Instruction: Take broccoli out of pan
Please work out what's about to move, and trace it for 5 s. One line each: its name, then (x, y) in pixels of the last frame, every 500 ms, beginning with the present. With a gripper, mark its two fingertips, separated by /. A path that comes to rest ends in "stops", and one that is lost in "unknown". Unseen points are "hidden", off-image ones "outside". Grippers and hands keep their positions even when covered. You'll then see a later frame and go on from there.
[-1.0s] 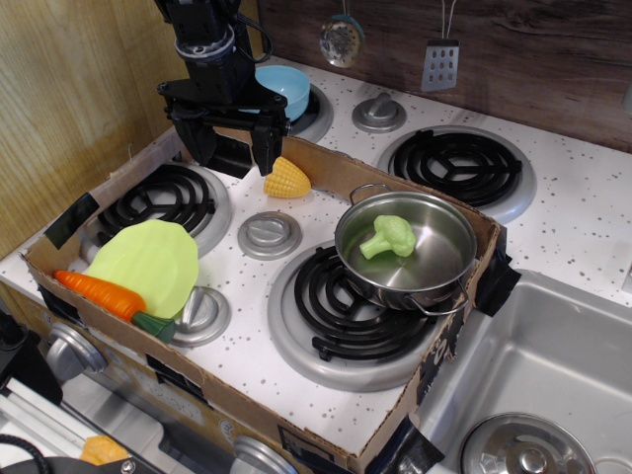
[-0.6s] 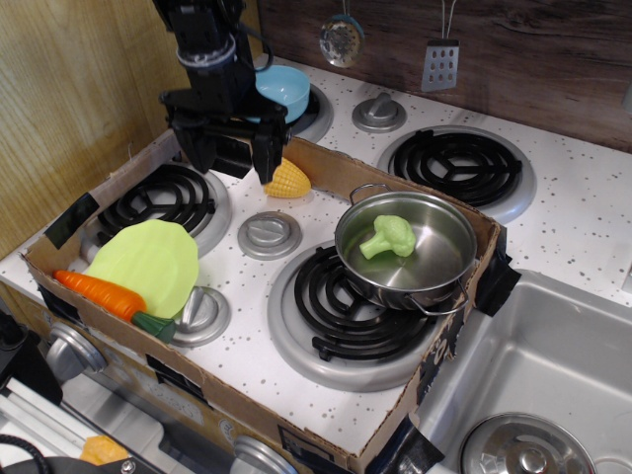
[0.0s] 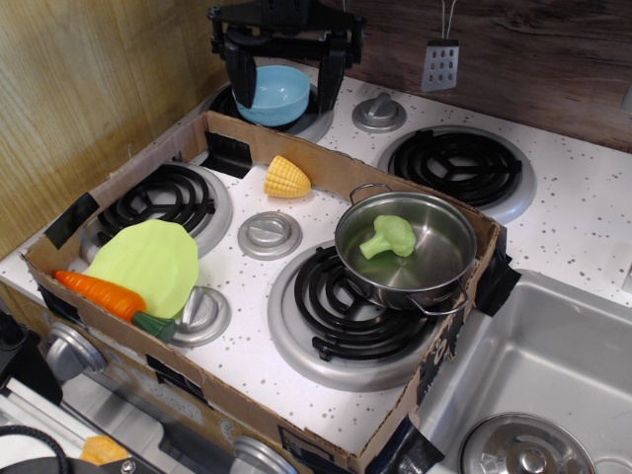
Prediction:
green toy broccoli: (389, 237) (389, 237) (389, 237) (389, 237) (389, 237) (391, 236) (375, 241) (360, 238) (355, 231) (372, 185) (289, 118)
steel pan: (406, 251) (406, 251) (406, 251) (406, 251) (406, 251) (408, 248) (390, 252) (380, 254) (374, 255) stops
black robot gripper: (246, 108)/(325, 111) (289, 143)/(366, 125) (359, 194)/(432, 160) (379, 233)/(442, 201) (389, 256)/(443, 222) (373, 267)/(426, 230) (353, 273)/(407, 235) (357, 276)/(398, 243) (366, 271)/(395, 245) (386, 219)/(415, 195) (289, 151)/(325, 132)

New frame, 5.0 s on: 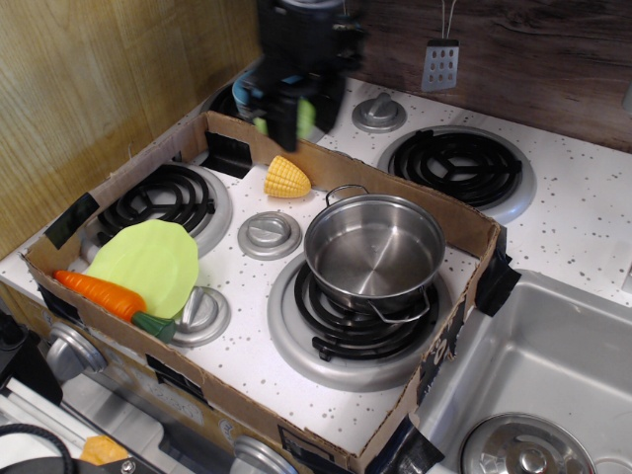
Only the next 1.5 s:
green toy broccoli: (289, 118) (220, 125) (171, 160) (161, 185)
black robot gripper: (289, 151)/(325, 132) (218, 157)/(258, 137) (170, 190)/(210, 169) (155, 219)/(214, 186)

